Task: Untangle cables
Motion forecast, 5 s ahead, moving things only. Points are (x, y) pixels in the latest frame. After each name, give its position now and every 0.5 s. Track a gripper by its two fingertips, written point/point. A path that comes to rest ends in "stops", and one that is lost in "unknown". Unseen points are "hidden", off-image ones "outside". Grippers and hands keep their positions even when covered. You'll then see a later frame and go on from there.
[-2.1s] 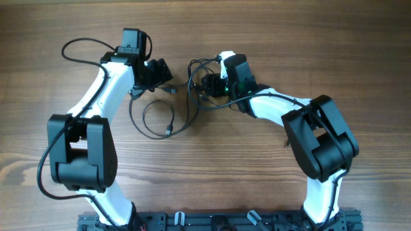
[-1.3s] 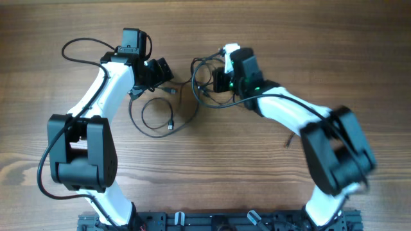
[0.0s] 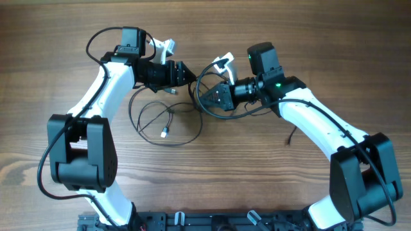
thin black cable: (230, 103) (230, 103) (230, 102) (229, 99) (226, 91) (227, 85) (223, 85) (220, 86) (218, 86) (216, 87) (214, 87)
thick black cable: (171, 110) (171, 110) (171, 110) (169, 107) (170, 103) (177, 100) (170, 106) (168, 107) (167, 107) (165, 107) (163, 108)
thin black cable with silver USB plug: (178, 108) (178, 108) (178, 108) (174, 106) (175, 102) (184, 102) (184, 104) (182, 104) (180, 105) (178, 106) (176, 106)
robot's left gripper: (181, 81)/(195, 78) (183, 80)/(192, 79) (198, 84)/(199, 84) (171, 85)/(171, 85) (163, 85)/(164, 84) (176, 82)/(176, 82) (183, 82)/(183, 82) stops
robot's right gripper: (200, 100)/(200, 100) (199, 99)/(199, 99) (200, 97)/(200, 97) (202, 94)/(202, 94) (224, 84)/(224, 84) (238, 87)/(238, 87) (223, 109)/(223, 109) (198, 102)/(220, 105) (193, 97)/(210, 98) (184, 109)/(201, 103) (190, 107)/(190, 107)

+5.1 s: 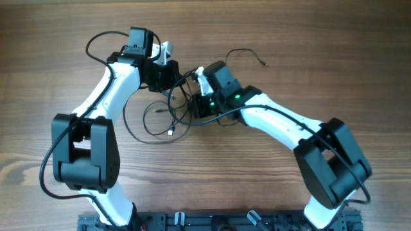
thin black cable: (213, 87) (218, 87) (223, 86) (227, 86) (227, 86) (226, 83) (226, 83) (248, 67) (289, 54) (353, 59) (377, 90)
thick black cable: (163, 108) (166, 107) (170, 107) (172, 107) (173, 107) (173, 106) (175, 104) (178, 102) (180, 99) (180, 95) (176, 96)
thin black cable with silver USB plug: (176, 107) (182, 106) (189, 105) (194, 104) (195, 104) (195, 103) (194, 103) (194, 102) (196, 100) (199, 96) (198, 91)
robot's left gripper: (183, 81)/(183, 81) (172, 84)/(195, 77) (167, 85)/(190, 76) (184, 82)/(196, 80) (198, 85)/(210, 84) (201, 88)/(201, 88) (199, 87)/(199, 87) (199, 87)/(199, 87) (198, 87)/(198, 87) (190, 87)/(190, 87) (186, 86)/(186, 86)
robot's right gripper: (190, 106)/(191, 106) (197, 87)/(197, 87) (219, 69)/(219, 69) (223, 67)/(223, 67) (217, 61)/(217, 61) (209, 58)/(209, 58) (215, 45)/(215, 45) (260, 20)/(260, 20) (332, 10)/(332, 9) outside outside

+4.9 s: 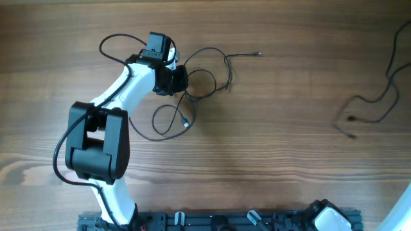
thin black cable: (379, 93) (368, 76) (352, 89) (334, 109) (320, 125) (316, 139) (317, 145) (319, 151) (320, 158) (319, 167) (321, 172)
robot's right gripper: outside (401, 27)/(401, 27) (375, 52)/(375, 52) (348, 79)/(348, 79) (332, 100)/(332, 100) (321, 120)/(321, 120) (318, 119)/(331, 131) (324, 104)/(346, 122) (289, 110)/(313, 129) (288, 154)/(315, 174) (308, 133)/(327, 151)

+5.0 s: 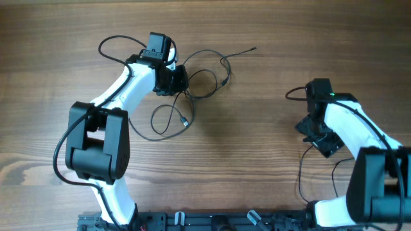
thin black cable: (321, 172) (322, 170) (322, 170) (322, 171) (322, 171) (322, 168) (324, 165) (331, 157) (337, 141) (338, 127) (338, 118)
robot's left gripper: (184, 87)/(186, 86) (183, 87)/(187, 86) (180, 88)/(184, 87) (179, 88)/(184, 87) (177, 88)/(182, 86) (177, 88)/(182, 86) (176, 89)/(182, 87) (176, 87)/(182, 85) (177, 85)/(182, 84) stops
robot's right gripper: (308, 135)/(327, 153) (313, 126)/(335, 141) (315, 116)/(339, 137) (324, 147)/(340, 172) (321, 151)/(338, 177) (319, 152)/(331, 169) (310, 154)/(321, 175) (310, 164)/(311, 164) (334, 124)/(334, 125) (338, 108)/(341, 112) (333, 100)/(347, 118)

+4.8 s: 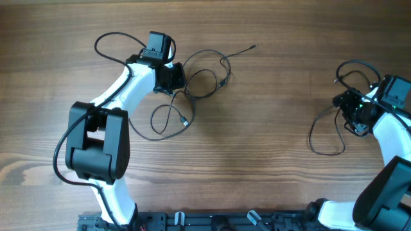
thin black cable: (339, 118) (335, 119) (331, 118) (333, 97) (344, 79) (359, 73) stops
robot's left gripper: (177, 83)/(182, 82) (176, 84)/(183, 82) (175, 86)/(183, 83) (175, 87)/(182, 85) (173, 87)/(180, 85) (173, 87)/(180, 85) (174, 86)/(180, 84) (174, 84)/(181, 82) (170, 84)/(183, 80) (171, 87)/(178, 85) (166, 93)/(181, 89)
robot's right gripper: (334, 99)/(347, 115) (322, 102)/(343, 120) (315, 106)/(336, 121) (333, 90)/(333, 90) (367, 45)/(367, 46) (369, 60)/(370, 60) (353, 53)/(382, 66) (304, 70)/(324, 84) (251, 80)/(270, 86) (229, 83)/(253, 91) (224, 86)/(246, 94)

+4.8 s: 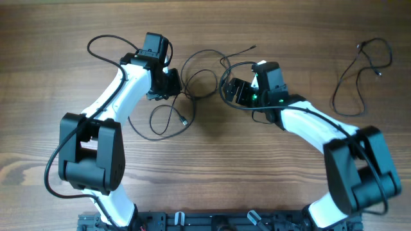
thick black cable: (176, 96) (176, 96) (176, 96) (176, 96) (177, 96) (179, 96) (179, 96) (178, 93) (182, 90) (192, 95) (192, 100)
thin black cable with silver USB plug: (196, 90) (195, 90) (195, 90) (195, 90) (196, 89) (196, 89) (196, 89) (196, 87) (206, 79) (225, 71) (221, 77)
robot's left gripper: (169, 93)/(177, 90) (168, 92)/(182, 88) (175, 91)/(176, 90) (175, 88)/(175, 88) (186, 87)/(186, 87) (188, 86)/(188, 86) (188, 86)/(188, 86) (179, 85)/(179, 85) (169, 83)/(169, 83) (162, 85)/(172, 82) (171, 86)/(191, 83)
robot's right gripper: (225, 88)/(248, 96) (224, 85)/(246, 94) (224, 85)/(247, 94) (216, 81)/(230, 82) (210, 72)/(224, 72) (210, 81)/(225, 81) (217, 81)/(219, 81) (215, 73)/(215, 73) (228, 48)/(228, 48) (252, 52)/(252, 52) (240, 55)/(240, 55)

